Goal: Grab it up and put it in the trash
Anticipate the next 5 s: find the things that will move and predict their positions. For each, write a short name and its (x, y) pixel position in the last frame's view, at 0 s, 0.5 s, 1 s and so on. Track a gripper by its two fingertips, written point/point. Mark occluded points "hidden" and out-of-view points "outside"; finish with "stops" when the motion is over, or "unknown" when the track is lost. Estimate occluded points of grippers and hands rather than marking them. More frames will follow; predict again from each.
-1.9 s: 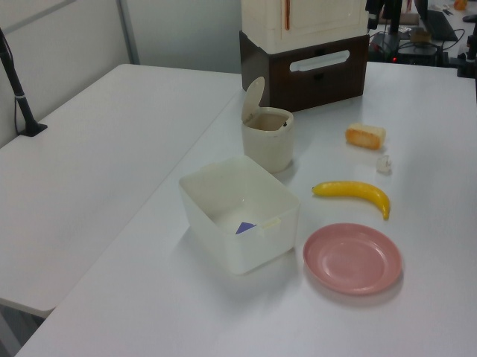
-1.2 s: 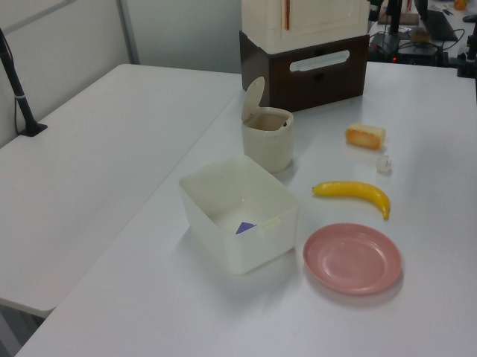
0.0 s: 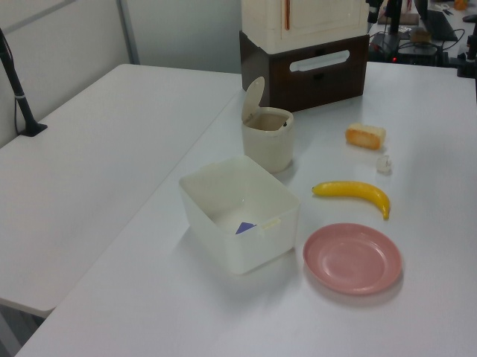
gripper: (389, 17)/(373, 23) (387, 18)/(374, 26) (386, 19)/(373, 27) (386, 19)/(373, 28) (386, 22)/(373, 30) (387, 23)/(374, 32) (382, 45)/(373, 60) (380, 89)/(379, 108) (384, 116)/(386, 137) (385, 128)/(388, 150) (387, 148)/(391, 170)

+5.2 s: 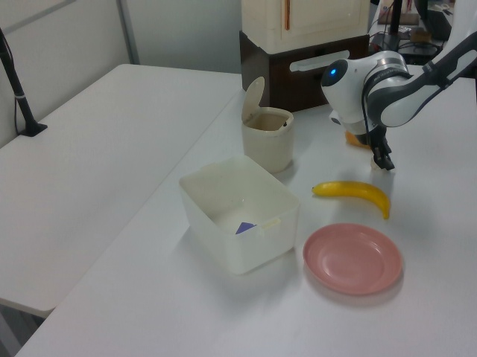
crumpled white paper ball: (378, 163) (375, 161) (374, 160) (374, 160) (375, 158) (362, 145) (337, 123) (303, 101) (281, 104) (267, 115) (262, 115)
gripper: (388, 153)/(391, 168) (389, 160)/(389, 161) (383, 149)/(385, 163) (381, 146)/(385, 171) (375, 152)/(377, 168) (375, 157)/(375, 162) (338, 117)/(337, 120) (304, 106)/(302, 109) (284, 95)/(281, 97) (266, 117)/(262, 120) (267, 108)/(256, 118)

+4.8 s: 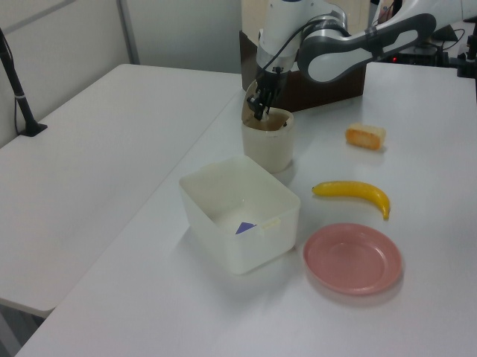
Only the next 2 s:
gripper: (264, 113)/(258, 117) (272, 98)/(253, 116) (320, 43)/(295, 52) (366, 20)/(345, 31) (381, 14)/(359, 23)

